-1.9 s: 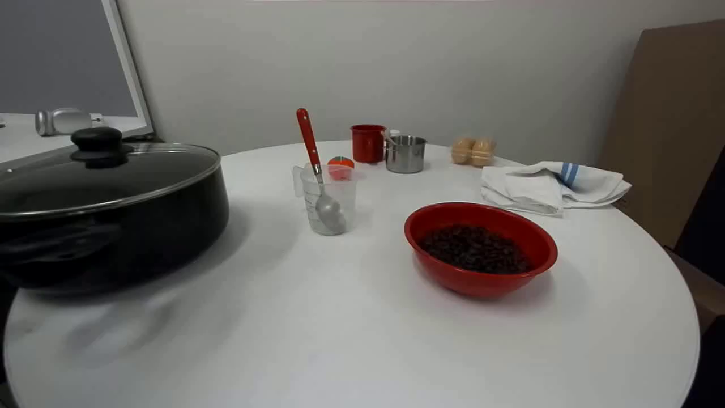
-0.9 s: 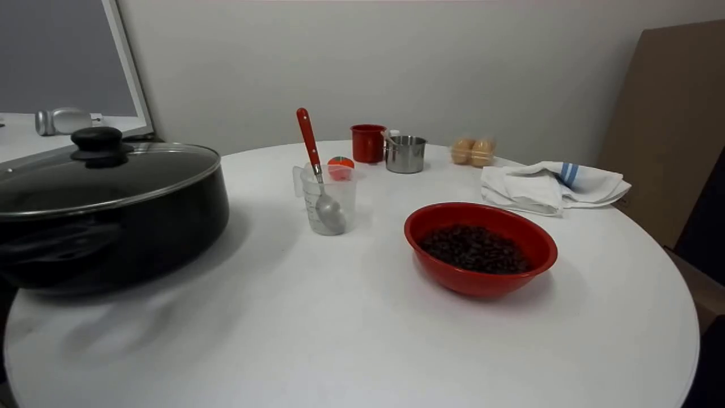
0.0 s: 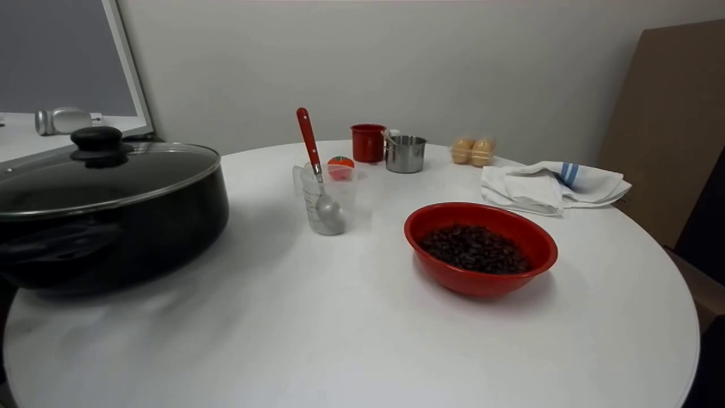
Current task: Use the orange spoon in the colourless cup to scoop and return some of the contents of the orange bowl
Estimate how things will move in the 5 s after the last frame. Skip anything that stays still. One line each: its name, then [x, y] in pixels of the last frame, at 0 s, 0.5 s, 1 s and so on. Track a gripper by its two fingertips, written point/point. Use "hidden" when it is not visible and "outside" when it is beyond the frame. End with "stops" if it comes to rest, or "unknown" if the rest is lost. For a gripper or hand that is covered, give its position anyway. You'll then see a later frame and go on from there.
orange-handled metal spoon: [318, 175] [318, 175] [318, 175] [318, 175] [318, 175] [318, 175] [318, 175] [318, 175] [318, 175] [313, 175] [316, 156]
gripper: outside outside [319, 23]/[244, 18] [337, 52]/[272, 49] [327, 79]/[265, 75] [332, 98]/[271, 96] [331, 110]/[270, 107] [330, 117]/[272, 116] [326, 121]/[282, 121] [313, 123]/[301, 123] [316, 107]/[304, 108]

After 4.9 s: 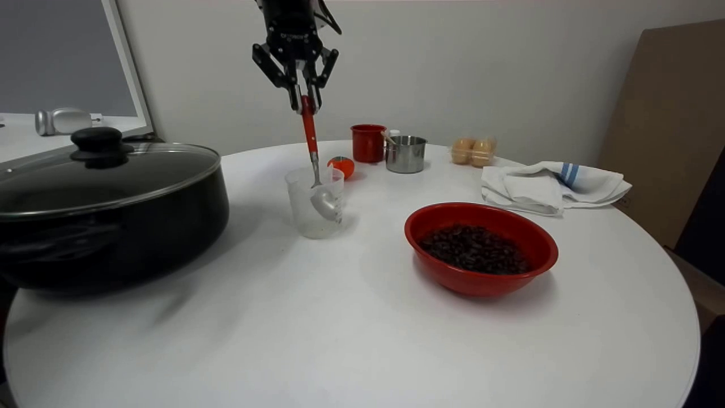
orange-handled metal spoon: [315, 162] [326, 113] [353, 56] [390, 53] [395, 65] [372, 73] [382, 81] [411, 89] [420, 120] [443, 141] [455, 168]
gripper: [315, 111]/[303, 112] [328, 61]/[315, 61] outside outside outside outside outside outside [437, 57]/[420, 56] [459, 82]/[443, 82] [472, 112]/[457, 112]

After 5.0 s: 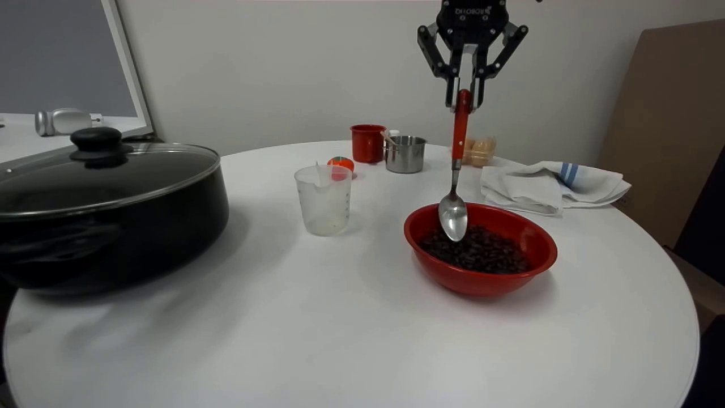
orange-handled metal spoon: [455, 168] [466, 183] [461, 191] [454, 199] [447, 206] [464, 201] [472, 189] [478, 175] [475, 146] [471, 115] [466, 95]
spoonful of dark beans: [475, 249] [475, 249] [474, 250] [473, 251] [472, 252] [491, 248] [501, 231] [509, 210] [509, 178] [507, 146] [502, 127]
gripper: [472, 112]/[457, 112] [481, 131]/[466, 130] [486, 143]/[471, 144] [458, 163]/[444, 165] [441, 159]/[429, 162] [451, 149]/[439, 152] [463, 136]/[451, 139] [453, 118]/[441, 122] [441, 94]/[428, 98] [442, 58]/[429, 61] [442, 31]/[428, 35]

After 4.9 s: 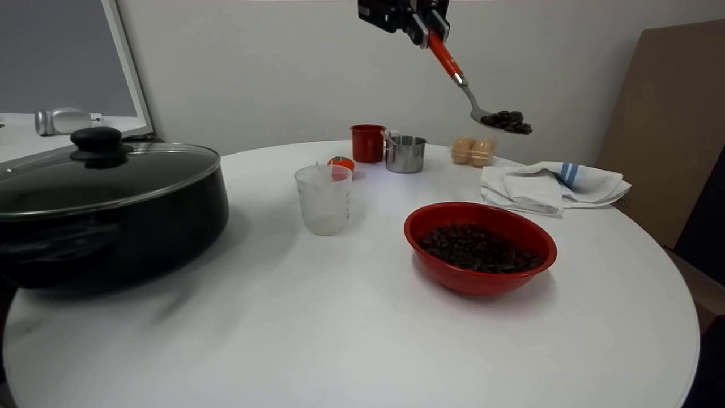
orange-handled metal spoon: [469, 92] [458, 103] [447, 115] [436, 126] [429, 129] [423, 132] [429, 124] [423, 120] [430, 114] [437, 109] [444, 114]
spoonful of dark beans: [506, 122] [490, 140] [474, 158] [459, 177] [465, 213] [470, 246] stops
gripper: [444, 34]/[430, 38] [431, 38]/[417, 42] [424, 61]/[410, 64] [433, 66]/[418, 67] [427, 84]/[412, 83] [439, 74]/[424, 73] [447, 64]/[431, 62] [449, 59]/[433, 56] [460, 55]/[443, 52] [467, 56]/[450, 54] [455, 42]/[440, 42]

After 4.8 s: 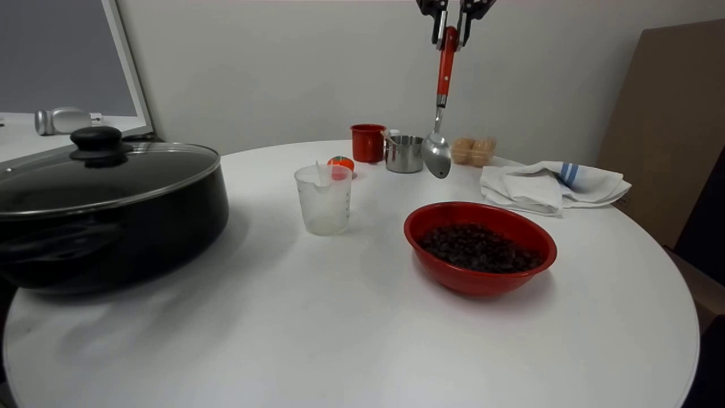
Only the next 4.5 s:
orange-handled metal spoon: [441, 105] [450, 127] [459, 149] [468, 170] [472, 189] [475, 207] [468, 214] [460, 221] [455, 226] [455, 226]
gripper: [457, 49]/[442, 48] [462, 43]/[448, 43] [479, 80]/[464, 80] [483, 114]/[468, 113] [492, 137]/[476, 136] [485, 152]/[470, 152] [458, 164]/[444, 164] [460, 174]/[430, 175] [459, 110]/[394, 104] outside

